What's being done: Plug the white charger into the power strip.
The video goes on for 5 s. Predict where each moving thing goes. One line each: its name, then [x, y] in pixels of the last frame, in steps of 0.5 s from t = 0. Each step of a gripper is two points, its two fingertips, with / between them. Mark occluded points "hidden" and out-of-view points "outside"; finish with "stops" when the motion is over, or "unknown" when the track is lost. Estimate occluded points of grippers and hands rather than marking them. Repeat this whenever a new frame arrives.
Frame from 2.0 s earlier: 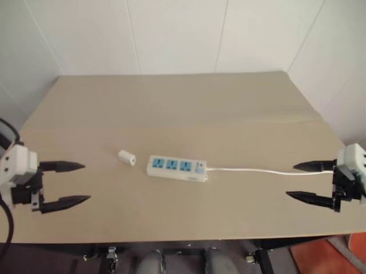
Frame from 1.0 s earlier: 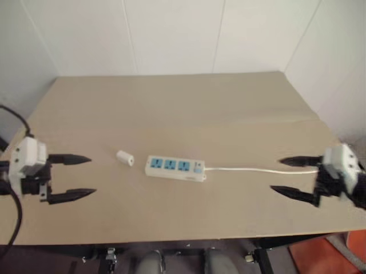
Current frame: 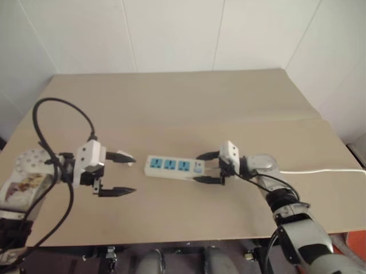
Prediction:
white charger: [125, 158] [125, 158] [124, 158] [124, 158] [124, 158] [120, 159] [120, 159] [120, 159] [120, 159] [120, 158] [153, 143]
white power strip with blue sockets: [175, 168] [175, 168] [173, 170] [173, 181] [173, 191] [163, 194] [160, 193] [160, 192] stops
left gripper: [137, 161]/[137, 190] [137, 163]/[137, 192] [138, 160]/[138, 188] [136, 147]/[133, 176] [134, 134]/[128, 163] [129, 142]/[122, 160] [125, 148]/[115, 162] [124, 152]/[115, 165] [125, 154]/[118, 167] [126, 156]/[124, 164] [157, 142]/[155, 150]
right gripper: [196, 158]/[193, 178] [198, 161]/[194, 183] [195, 161]/[191, 184] [196, 169]/[193, 192] [196, 177]/[195, 200] [187, 179]/[186, 203] [185, 178]/[183, 202] stops

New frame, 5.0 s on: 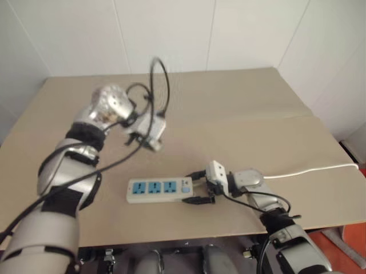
white charger: [153, 143] [176, 140] [178, 169] [176, 178] [173, 181] [171, 184] [170, 183] [168, 186] [168, 188] [168, 191] [169, 192]
left gripper: [157, 142]/[155, 150] [183, 126]/[182, 136] [185, 158]/[185, 168] [183, 167]/[184, 177] [181, 171]/[181, 180] [178, 174]/[178, 182] [177, 173]/[177, 181] [176, 176]/[176, 185] [174, 178]/[174, 188] [176, 183]/[175, 194] [176, 183]/[176, 194]

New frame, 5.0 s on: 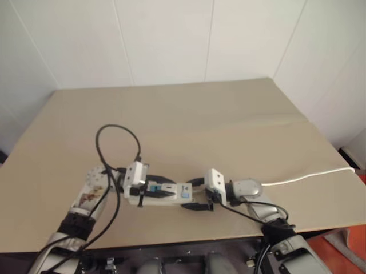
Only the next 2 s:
left gripper: [176, 183]/[176, 194] [173, 183]/[172, 197] [157, 176]/[155, 203] [125, 156]/[127, 182] [96, 171]/[97, 199]
right gripper: [185, 182]/[181, 205] [184, 183]/[180, 206] [183, 183]/[179, 207] [192, 179]/[190, 206] [247, 164]/[248, 197]

